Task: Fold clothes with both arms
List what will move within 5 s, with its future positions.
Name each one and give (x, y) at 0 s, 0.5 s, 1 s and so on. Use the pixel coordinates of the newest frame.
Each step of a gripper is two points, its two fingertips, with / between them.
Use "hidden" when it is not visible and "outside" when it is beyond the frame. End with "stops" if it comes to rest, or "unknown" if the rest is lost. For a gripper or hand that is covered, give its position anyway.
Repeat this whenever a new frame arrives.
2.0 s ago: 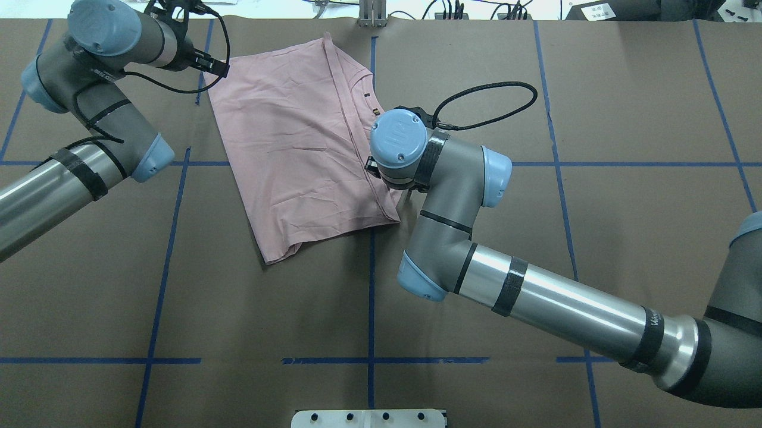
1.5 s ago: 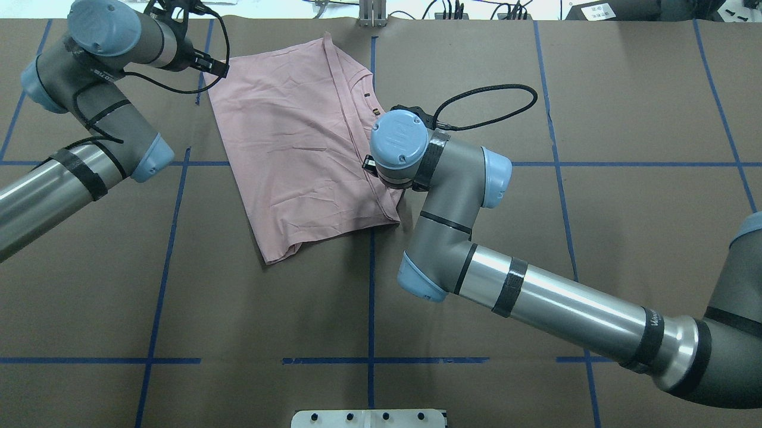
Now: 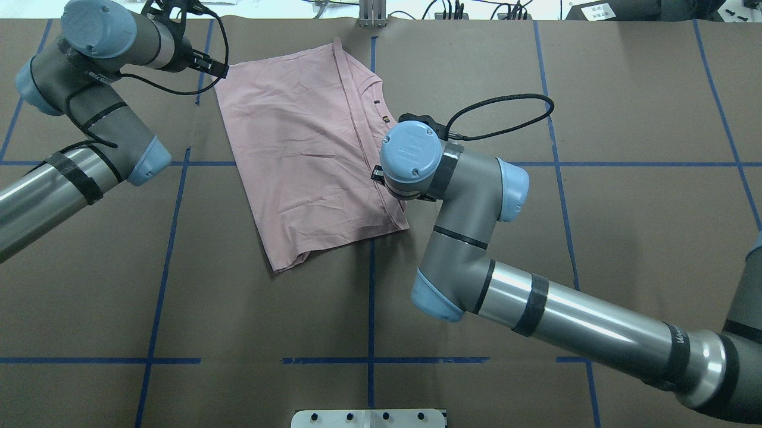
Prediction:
pink shirt: (311, 156) (346, 193) (366, 219) stops
robot's left gripper: (186, 53)/(224, 70) (187, 53)/(225, 71) (192, 58)/(230, 76) (200, 90)/(238, 104) (236, 207)/(279, 213) (269, 299)/(306, 298) (276, 316)/(300, 315) (276, 323)/(299, 322) (283, 327)/(296, 326) (289, 327)/(290, 327) (290, 327)/(291, 327)
robot's right gripper: (403, 193)/(404, 193) (430, 253)/(431, 254) (435, 290)/(438, 291) (435, 291)/(472, 299) (431, 289)/(479, 301) (430, 289)/(478, 300) (429, 289)/(477, 300) (430, 289)/(478, 300) (431, 289)/(478, 301) (425, 294)/(472, 307) (413, 299)/(455, 311)

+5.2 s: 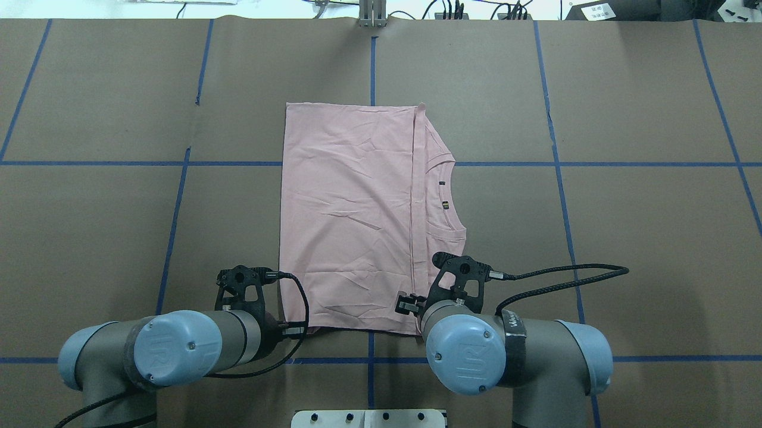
pink shirt: (366, 219) (366, 219) (366, 219) (366, 219) (366, 219) (366, 220) (366, 240) (366, 259) (367, 264) (368, 250) (366, 243)
robot's left gripper: (291, 327)/(291, 326) (292, 326)/(293, 326) (293, 326)/(294, 326) (293, 326)/(294, 326) (293, 326)/(294, 326) (295, 326)/(296, 326) (287, 340)/(287, 340) (277, 351)/(278, 351) (293, 301)/(294, 301) (289, 248)/(290, 248) (256, 163)/(274, 166)
robot's right gripper: (412, 300)/(451, 311) (410, 300)/(445, 311) (410, 300)/(440, 308) (413, 301)/(439, 308) (426, 303)/(427, 304) (427, 300)/(428, 300) (431, 298)/(432, 298) (457, 311)/(458, 312) (433, 270)/(434, 271) (424, 222)/(425, 222) (404, 154)/(423, 158)

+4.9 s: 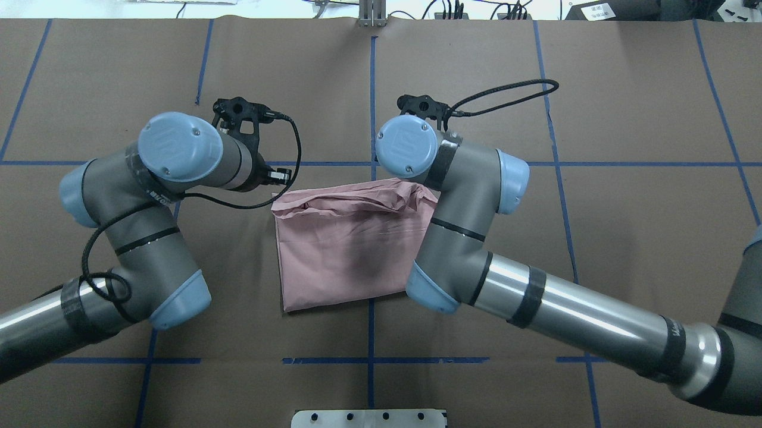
robot's left gripper: (265, 177)/(273, 179) (238, 145)/(277, 156) (226, 135)/(266, 149) (140, 105)/(179, 129) outside/(24, 122) outside outside outside outside outside outside
robot's right gripper: (408, 166)/(420, 169) (403, 119)/(443, 127) (432, 117)/(475, 124) (540, 132)/(587, 128) (711, 167)/(760, 161) outside outside outside stops

